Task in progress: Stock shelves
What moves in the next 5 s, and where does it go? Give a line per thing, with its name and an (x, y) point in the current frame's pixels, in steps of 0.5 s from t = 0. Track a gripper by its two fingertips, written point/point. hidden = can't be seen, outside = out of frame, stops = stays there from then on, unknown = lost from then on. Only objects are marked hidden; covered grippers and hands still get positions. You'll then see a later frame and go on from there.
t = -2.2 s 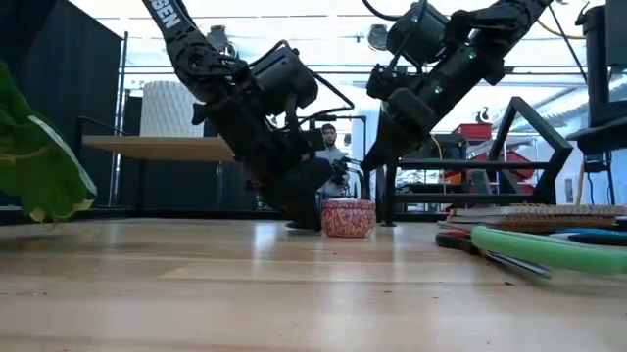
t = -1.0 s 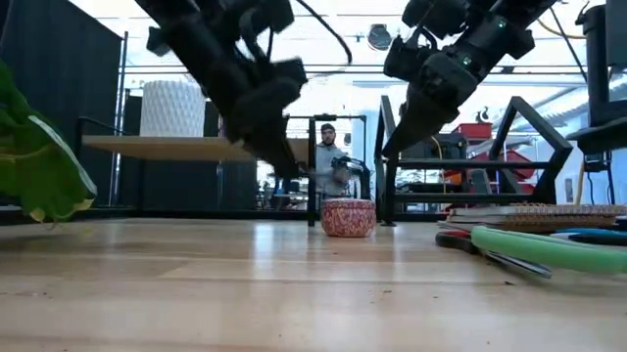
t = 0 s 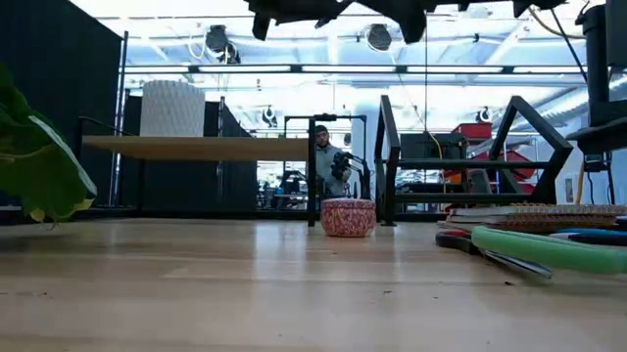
dark slim pen: (342, 7) (348, 24) (354, 42) (358, 54) (356, 47) (278, 11) (216, 40) (194, 79) hidden hidden hidden
left gripper: (336, 16)/(344, 8) (344, 29)/(352, 17) (352, 41)/(361, 26) (360, 50)/(368, 33) (369, 42)/(374, 32) outside (204, 53)/(210, 48) (194, 75)/(201, 71) (189, 82)/(202, 81) (190, 70)/(214, 67) (221, 23)/(239, 17)
right gripper: (359, 2)/(357, 0) (361, 14)/(360, 9) (363, 26)/(364, 18) (366, 33)/(368, 22) (372, 21)/(369, 5) (400, 10)/(404, 0) (381, 58)/(384, 41) (357, 69)/(358, 47) (352, 61)/(354, 36) (352, 61)/(354, 36) (440, 99)/(448, 80)

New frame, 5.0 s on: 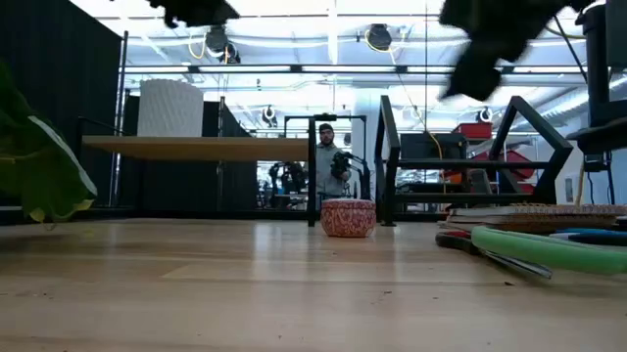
left gripper: (221, 23)/(239, 17) (280, 40)/(291, 28) (305, 72)/(316, 60) (309, 82)/(319, 71) stops
right gripper: (440, 99)/(448, 80) (589, 194)/(597, 187) (623, 229)/(625, 223) (623, 235)/(625, 230) (613, 241)/(625, 238) (595, 243)/(617, 240) (570, 241)/(592, 238) (567, 225)/(578, 225) (560, 215)/(586, 210) (556, 236)/(585, 241) (551, 238)/(574, 244)

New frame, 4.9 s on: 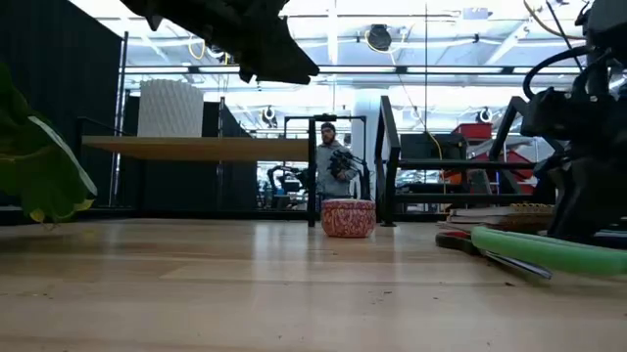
black marker: (598, 241) (600, 240) (592, 164) hidden hidden hidden hidden hidden hidden hidden hidden
left gripper: (310, 82)/(319, 71) (310, 82)/(319, 71) (316, 70)/(326, 58) (322, 61)/(329, 45) (323, 58)/(329, 42) (323, 56)/(329, 40) stops
right gripper: (549, 238)/(574, 244) (558, 240)/(572, 243) (534, 197)/(542, 195) (594, 154)/(606, 154) (607, 163)/(614, 162) (619, 172)/(622, 171) (625, 174)/(625, 172) (625, 163)/(625, 162) (625, 153)/(625, 152) (625, 153)/(625, 151) (624, 160)/(625, 158)

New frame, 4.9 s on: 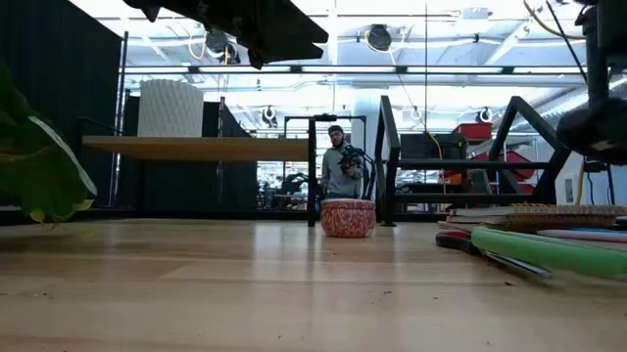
black marker: hidden hidden hidden (562, 88) (465, 43) (401, 8) (392, 7) (388, 8) (385, 16) (379, 34) (350, 28)
left gripper: (323, 54)/(329, 37) (323, 53)/(329, 37) (323, 53)/(329, 36) (325, 52)/(331, 36) (334, 51)/(340, 33) (361, 36)/(365, 18) (377, 6)/(378, 0) (394, 2)/(391, 0) (395, 9)/(390, 5) (393, 29)/(390, 21) (362, 24)/(362, 17)
right gripper: (625, 164)/(625, 162) (612, 143)/(616, 142) (597, 122)/(606, 122) (538, 88)/(548, 85) (430, 37)/(437, 28) (394, 0)/(401, 0) (384, 0)/(390, 0) (379, 0)/(386, 0) (376, 0)/(383, 0) (395, 0)/(402, 0) (418, 6)/(426, 0)

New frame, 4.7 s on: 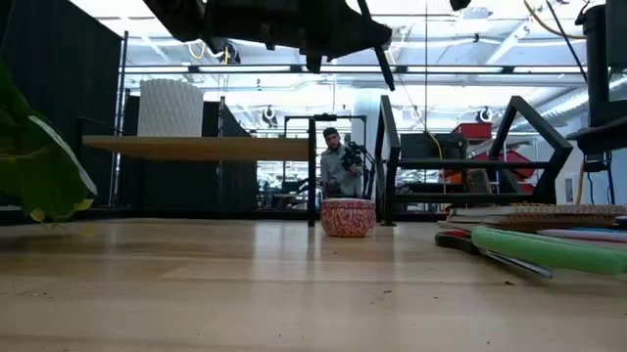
black marker: (375, 42) (333, 19) (284, 2) (253, 15) (230, 51) (213, 78) (206, 82) (198, 86) (197, 86) (205, 80) (212, 74)
left gripper: (391, 38)/(389, 30) (343, 15)/(345, 8) (288, 0)/(292, 0) (255, 15)/(263, 13) (230, 53)/(238, 50) (213, 80)/(221, 77) (207, 81)/(215, 79) (201, 83)/(209, 80) (200, 83)/(208, 80) (205, 79)/(213, 75) (211, 76)/(218, 71)
right gripper: (408, 0)/(415, 0) (426, 10)/(433, 0) (423, 34)/(432, 9) (404, 77)/(408, 58) (396, 98)/(397, 81) (393, 108)/(393, 93) (393, 111)/(393, 95) (394, 113)/(394, 97) (395, 116)/(396, 100) (399, 119)/(400, 104) (402, 123)/(405, 108)

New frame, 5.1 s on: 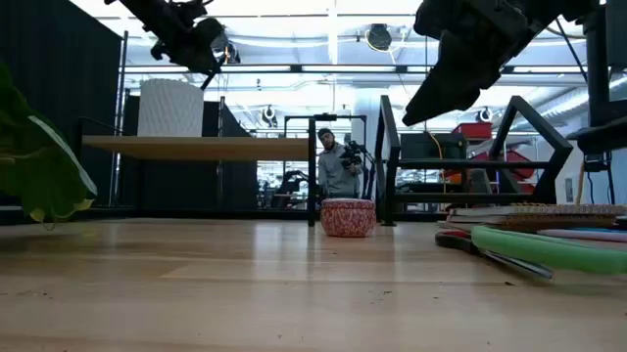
black marker: (214, 72) (209, 75) (201, 90) (198, 95) (197, 98) stops
left gripper: (212, 75)/(219, 70) (209, 76)/(217, 73) (206, 83)/(217, 83) (203, 72)/(216, 72) (199, 44)/(216, 40) outside (317, 43)/(312, 20) (324, 61)/(322, 40) (336, 92)/(338, 73) (348, 122)/(354, 107) (348, 122)/(354, 107)
right gripper: (403, 123)/(406, 109) (403, 123)/(406, 109) (404, 125)/(406, 109) (405, 125)/(406, 110) (409, 120)/(411, 103) (436, 101)/(442, 76) (470, 112)/(472, 73) (508, 141)/(505, 107) (554, 181)/(549, 160) (600, 221)/(593, 213) (596, 237)/(590, 230)

